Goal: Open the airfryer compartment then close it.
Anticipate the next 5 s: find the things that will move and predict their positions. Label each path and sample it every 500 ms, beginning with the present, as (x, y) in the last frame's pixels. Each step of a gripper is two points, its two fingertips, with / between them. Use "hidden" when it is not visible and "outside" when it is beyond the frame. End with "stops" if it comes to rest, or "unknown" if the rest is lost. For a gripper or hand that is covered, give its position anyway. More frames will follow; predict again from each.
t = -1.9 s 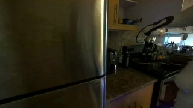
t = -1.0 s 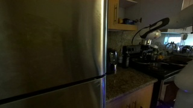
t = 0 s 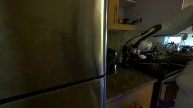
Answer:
gripper: (130, 67)/(127, 68) (125, 63)/(121, 63) (125, 62)/(121, 62) (126, 62)/(122, 63) (126, 61)/(122, 62) (125, 60)/(122, 62) (125, 63)/(123, 64) (127, 64)/(125, 65) (128, 70)/(126, 70) (122, 74)/(118, 75) (118, 71)/(114, 72)

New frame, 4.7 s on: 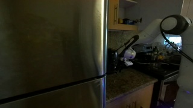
gripper: (120, 72)/(116, 74) (118, 70)/(114, 72) (114, 67)/(110, 67) (114, 66)/(112, 67) (116, 68)/(115, 68) (116, 68)/(115, 69) (119, 71)/(117, 71) (120, 72)/(118, 73) (116, 66)/(112, 67) (115, 67)/(112, 68) (115, 67)/(113, 68)

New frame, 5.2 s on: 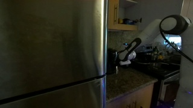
gripper: (117, 69)/(115, 69) (118, 69)/(116, 69) (118, 65)/(113, 66) (115, 65)/(113, 66) (116, 67)/(114, 67) (117, 68)/(115, 68) (120, 70)/(119, 70) (118, 69)/(117, 69) (122, 69)/(117, 70) (123, 68)/(118, 69) (120, 68)/(116, 69)

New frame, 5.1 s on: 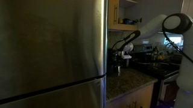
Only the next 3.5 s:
gripper: (120, 68)/(116, 69) (117, 65)/(112, 66) (117, 66)/(111, 66) (115, 65)/(110, 65) (115, 65)/(109, 65) (115, 64)/(110, 64) (116, 65)/(110, 64) (118, 68)/(112, 68)

